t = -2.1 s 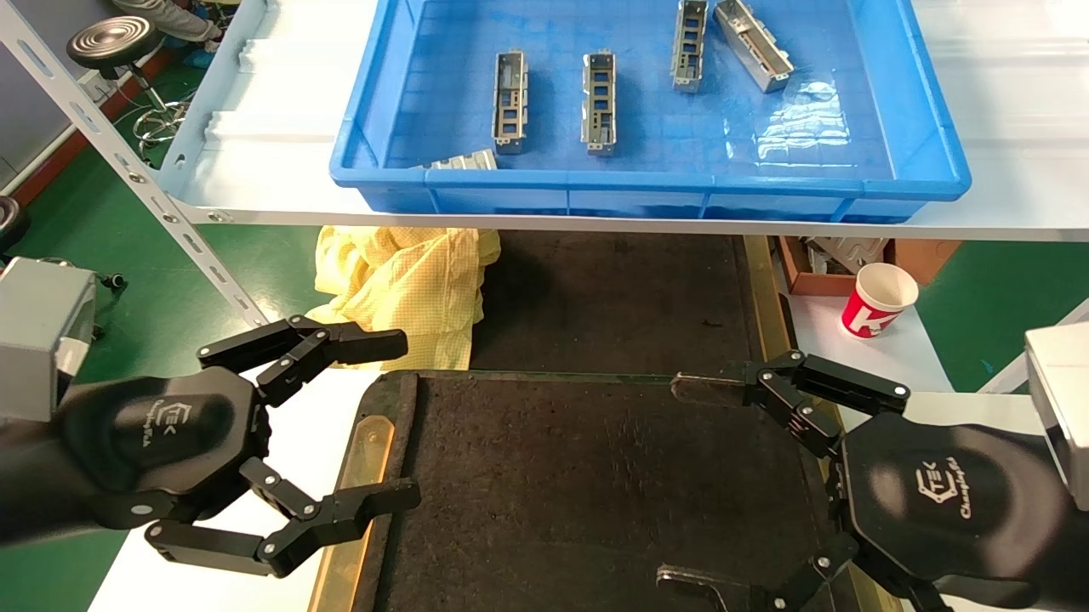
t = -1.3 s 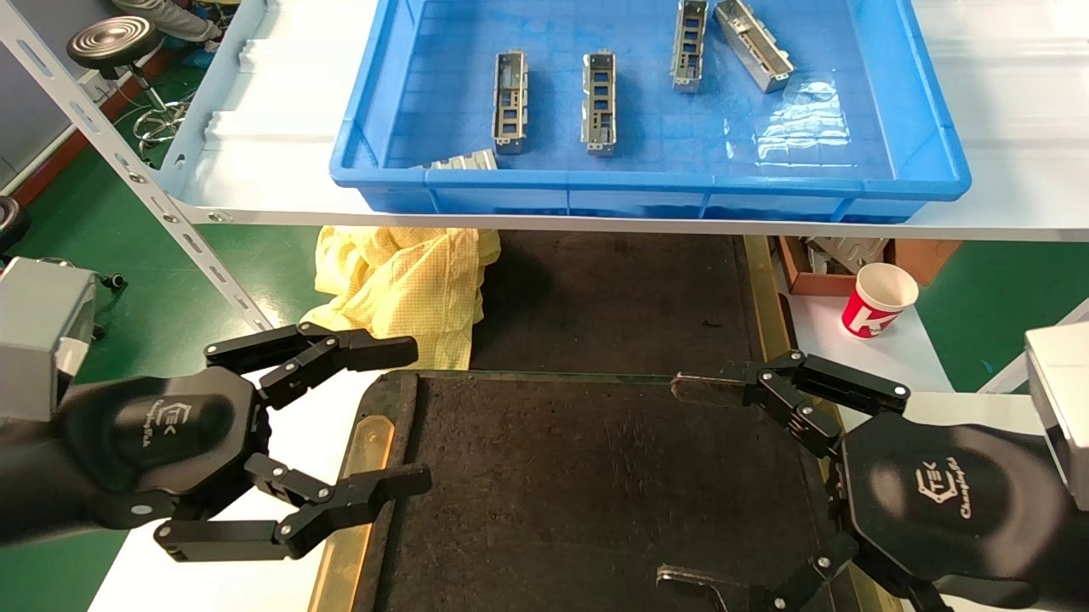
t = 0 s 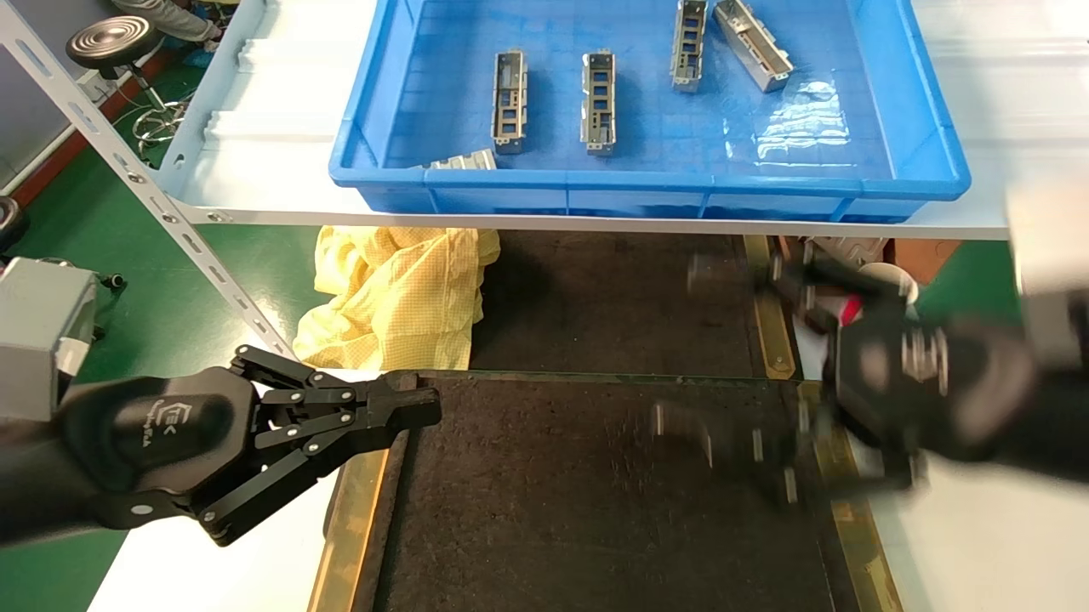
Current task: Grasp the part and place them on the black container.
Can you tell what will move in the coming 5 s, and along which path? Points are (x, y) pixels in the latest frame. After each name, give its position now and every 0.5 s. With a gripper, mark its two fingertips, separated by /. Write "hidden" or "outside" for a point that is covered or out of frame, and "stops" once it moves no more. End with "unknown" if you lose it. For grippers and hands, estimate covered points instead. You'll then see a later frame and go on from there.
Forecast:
gray metal slotted part: (689, 42) (689, 42) (689, 42) (689, 42) (689, 42) (689, 42) (682, 45) (671, 36) (671, 19) (679, 2) (655, 80)
left gripper: (437, 400)/(439, 413) (437, 400)/(439, 413) (437, 400)/(439, 413) (437, 399)/(439, 413) (437, 394)/(441, 419) (432, 372)/(442, 445) (416, 351)/(429, 476) (407, 344)/(421, 490) stops
right gripper: (689, 269)/(653, 418) (681, 186)/(651, 280) (672, 103)/(648, 142) (669, 51)/(648, 57) (666, 46)/(643, 51) (676, 54)/(645, 59) (685, 56)/(646, 62) (689, 44)/(651, 48) (688, 21)/(655, 25) (687, 0)/(657, 5) (674, 68)/(657, 99)

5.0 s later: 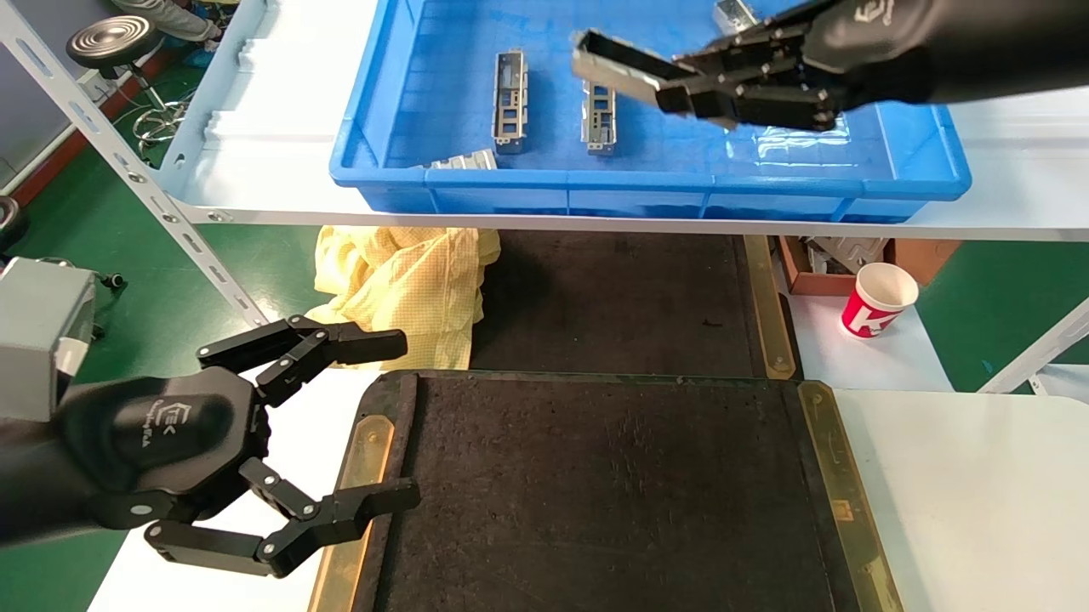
gray metal slotted part: (655, 80) (632, 210) (600, 298) (554, 334) (514, 379) (475, 423) (471, 438) (468, 453) (465, 468) stops
right gripper: (674, 68)/(657, 99) (644, 190)/(634, 229) (610, 278)/(606, 320) (563, 316)/(559, 354) (523, 362)/(520, 397) (483, 408)/(480, 440) (480, 423)/(476, 455) (478, 439)/(472, 470) (475, 454)/(468, 485) (472, 450)/(465, 482) (469, 445)/(463, 480)

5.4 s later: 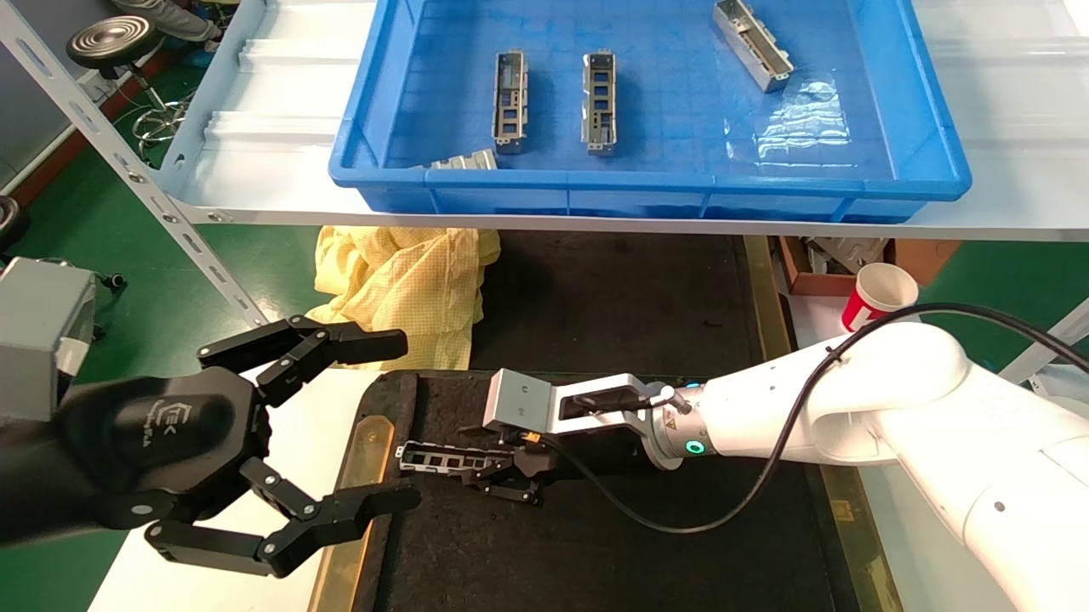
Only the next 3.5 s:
right gripper: (466, 442)/(461, 478) (481, 411)/(466, 476) (495, 381)/(471, 474) (514, 365)/(478, 466) (565, 351)/(531, 470) (634, 362)/(608, 521) (673, 389)/(658, 585) (676, 390)/(662, 586)

